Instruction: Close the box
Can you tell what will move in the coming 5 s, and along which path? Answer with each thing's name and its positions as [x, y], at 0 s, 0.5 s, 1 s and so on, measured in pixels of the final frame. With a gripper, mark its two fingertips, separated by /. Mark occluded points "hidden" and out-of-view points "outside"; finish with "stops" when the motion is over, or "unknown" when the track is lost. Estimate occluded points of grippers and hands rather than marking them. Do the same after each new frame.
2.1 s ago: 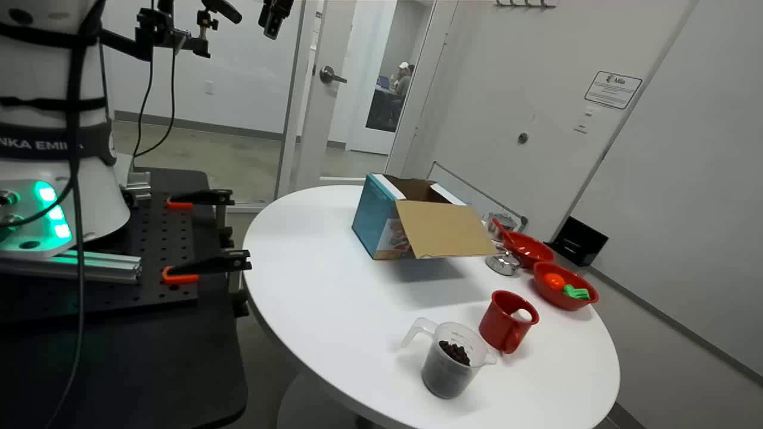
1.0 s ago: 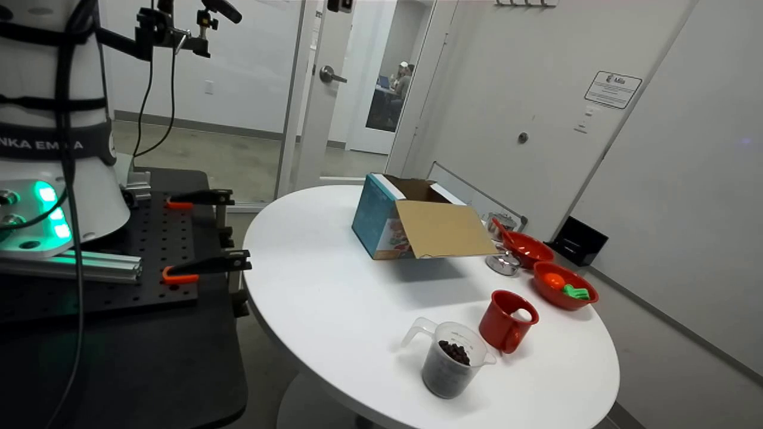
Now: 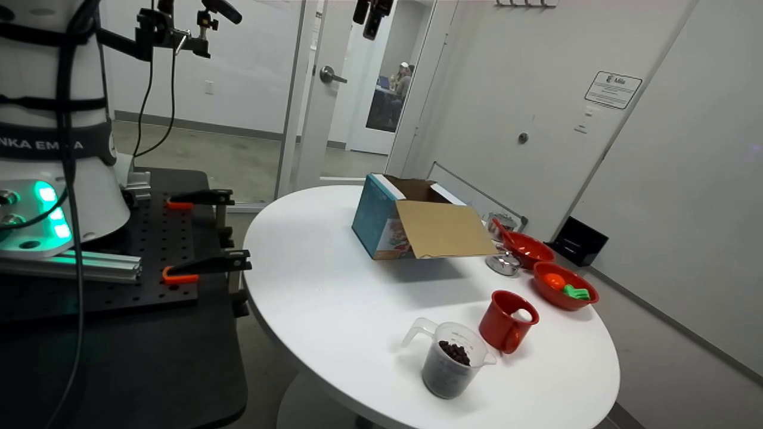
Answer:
gripper: [371, 40]/[361, 26] [396, 64]/[388, 31] [398, 71]/[390, 30] [401, 87]/[396, 47] [433, 121]/[434, 82] [450, 156]/[452, 116] [457, 173]/[459, 134] [451, 179]/[453, 140] [459, 201]/[462, 161] [472, 221]/[478, 181] [466, 233]/[474, 193]

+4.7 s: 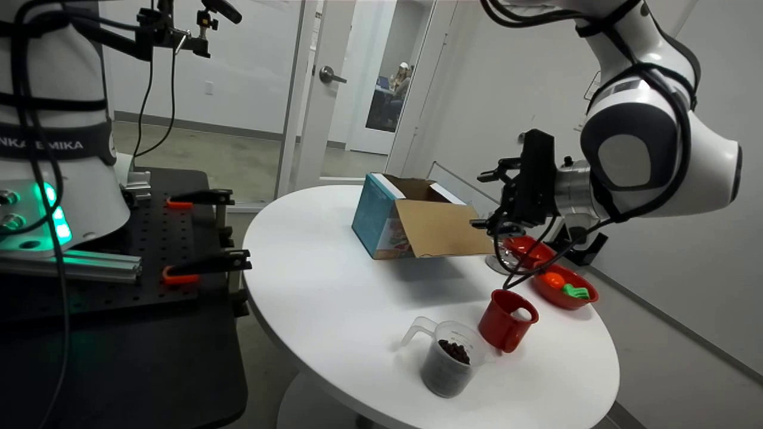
clear measuring cup with dark beans: [448, 357] [448, 357] [448, 357] [448, 357] [448, 357] [440, 355] [434, 351] stops
gripper: [469, 225]/[476, 184] [471, 238]/[479, 199] [477, 247]/[487, 208] [478, 256]/[486, 217] [474, 277]/[480, 238] [456, 274]/[464, 234] [443, 255]/[453, 217] [446, 250]/[455, 212] [464, 234]/[471, 195] [464, 212]/[470, 173] [449, 192]/[451, 155]

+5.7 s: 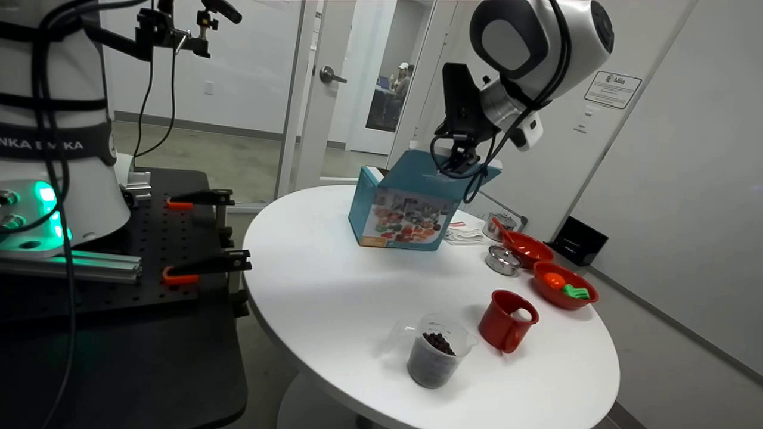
teal cardboard box: [415, 201] [413, 187] [407, 178] [406, 173] [404, 173] [403, 174] [401, 175] [401, 175] [400, 176] [398, 183] [397, 190]
gripper: [439, 173]/[436, 139] [427, 160]/[423, 130] [415, 149]/[410, 124] [412, 141]/[407, 116] [415, 136]/[411, 112] [417, 130]/[411, 106] [405, 104]/[396, 81] [399, 102]/[391, 80] [387, 115]/[381, 95] [380, 126]/[376, 107] [395, 153]/[391, 134]

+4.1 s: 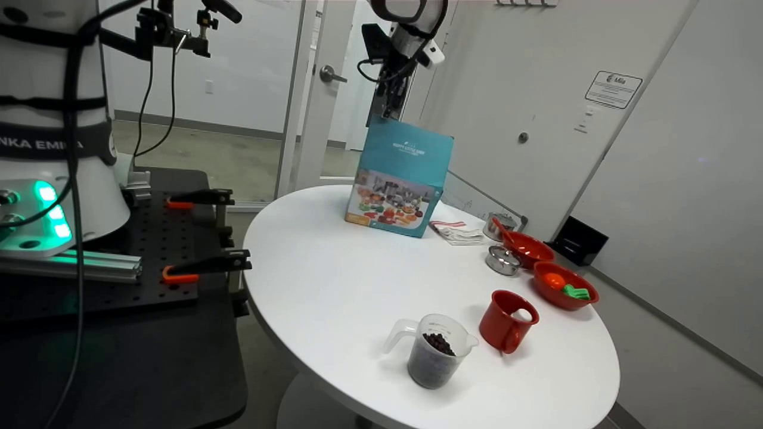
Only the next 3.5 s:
teal cardboard box: [399, 176] [398, 184] [397, 191] stops
gripper: [385, 118]/[379, 98] [381, 127]/[377, 108] [396, 159]/[393, 141] [404, 180]/[401, 162] [405, 179]/[402, 162] [402, 166]/[397, 150] [391, 149]/[384, 135] [397, 145]/[388, 131]

